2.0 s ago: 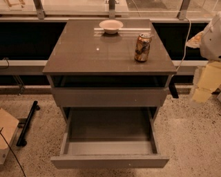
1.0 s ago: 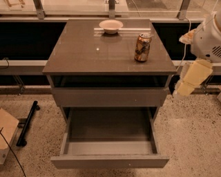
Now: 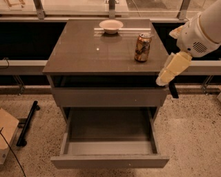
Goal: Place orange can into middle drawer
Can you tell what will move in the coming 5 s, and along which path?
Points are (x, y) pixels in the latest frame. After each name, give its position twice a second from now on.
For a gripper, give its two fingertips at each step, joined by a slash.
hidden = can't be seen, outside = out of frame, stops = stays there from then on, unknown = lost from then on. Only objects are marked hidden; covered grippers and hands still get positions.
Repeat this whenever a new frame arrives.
orange can: (143, 47) (143, 47) (143, 47) (143, 47) (143, 47) (143, 47) (143, 47) (143, 47) (142, 48) (141, 46) (141, 41)
robot gripper: (159, 83)/(170, 34) (152, 76)/(168, 31) (143, 65)/(165, 27) (140, 58)/(162, 27) (138, 52)/(159, 27) (136, 49)/(154, 31) (135, 49)/(148, 35) (132, 50)/(144, 36) (132, 48)/(139, 38) (133, 45)/(139, 35) (132, 42)/(139, 29)

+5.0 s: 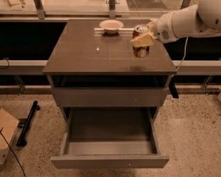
orange can: (141, 41) (136, 44) (131, 47) (125, 55) (117, 71) (113, 87) (110, 99) (110, 102) (110, 103) (110, 108) (112, 114)
robot gripper: (132, 42)/(139, 29) (127, 46)/(133, 32) (121, 49)/(128, 34) (116, 57)/(122, 41) (108, 74)/(114, 57) (104, 91)/(109, 75) (103, 103)/(107, 87) (103, 106)/(107, 91) (103, 107)/(107, 93) (103, 111)/(108, 97) (105, 117)/(109, 104)

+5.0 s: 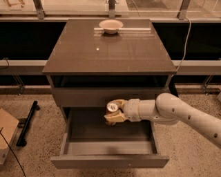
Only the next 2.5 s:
orange can: (112, 114) (113, 120) (116, 127) (117, 130) (119, 133) (120, 134)
robot gripper: (105, 117)/(109, 104) (106, 123)/(111, 111) (109, 130)/(113, 118) (110, 132)/(115, 121) (112, 135)/(117, 125) (113, 136)/(118, 127)

